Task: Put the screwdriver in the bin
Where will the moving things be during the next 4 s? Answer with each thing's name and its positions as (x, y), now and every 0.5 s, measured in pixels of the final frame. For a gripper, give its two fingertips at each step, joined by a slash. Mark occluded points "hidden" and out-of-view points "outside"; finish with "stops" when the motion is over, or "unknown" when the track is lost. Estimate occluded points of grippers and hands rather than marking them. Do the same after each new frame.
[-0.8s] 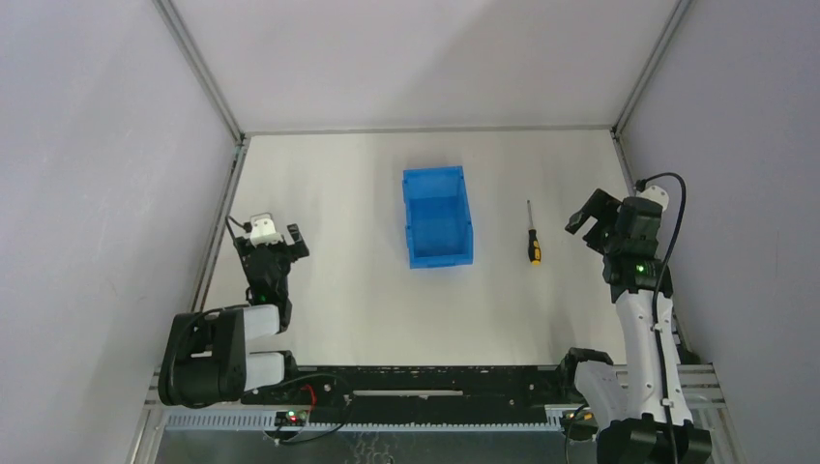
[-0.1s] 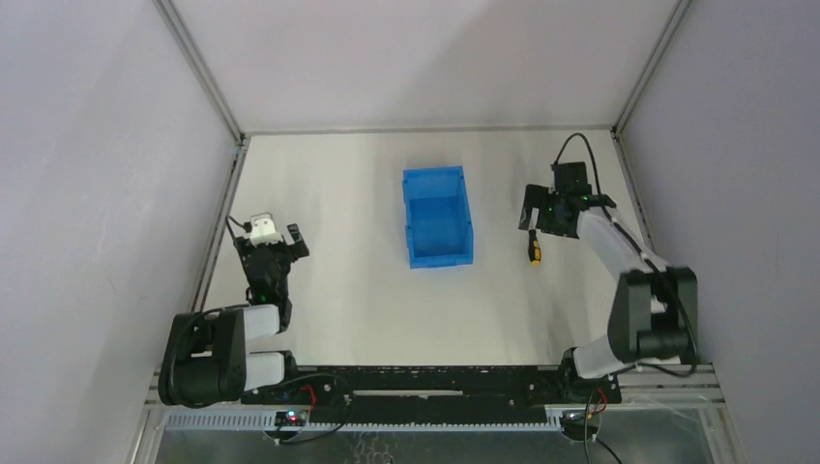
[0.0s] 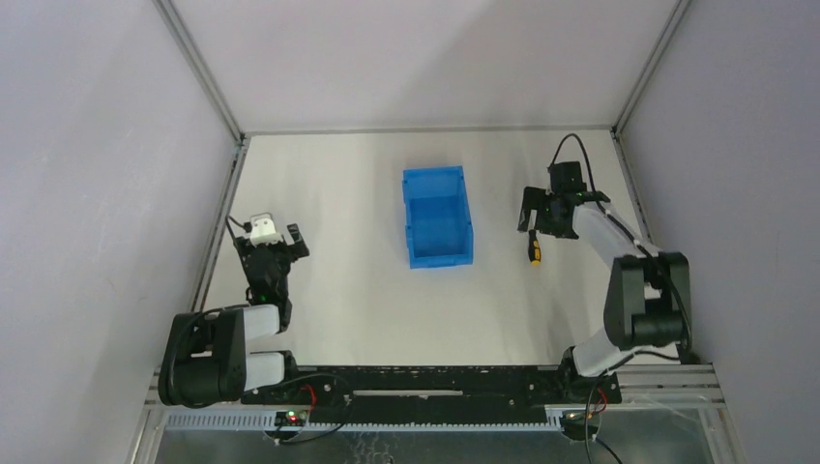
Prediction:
black and yellow screwdriver: (533, 237) (540, 227) (531, 208) (486, 183) (467, 204) (448, 225) (442, 231) stops
right gripper: (521, 231)/(539, 231) (531, 231)/(545, 232) (525, 221)/(536, 221) (482, 199)/(495, 199) (460, 214)/(473, 212) (438, 230)/(452, 225) (433, 220)/(450, 216) (505, 197)/(523, 196) (537, 191)/(556, 192)

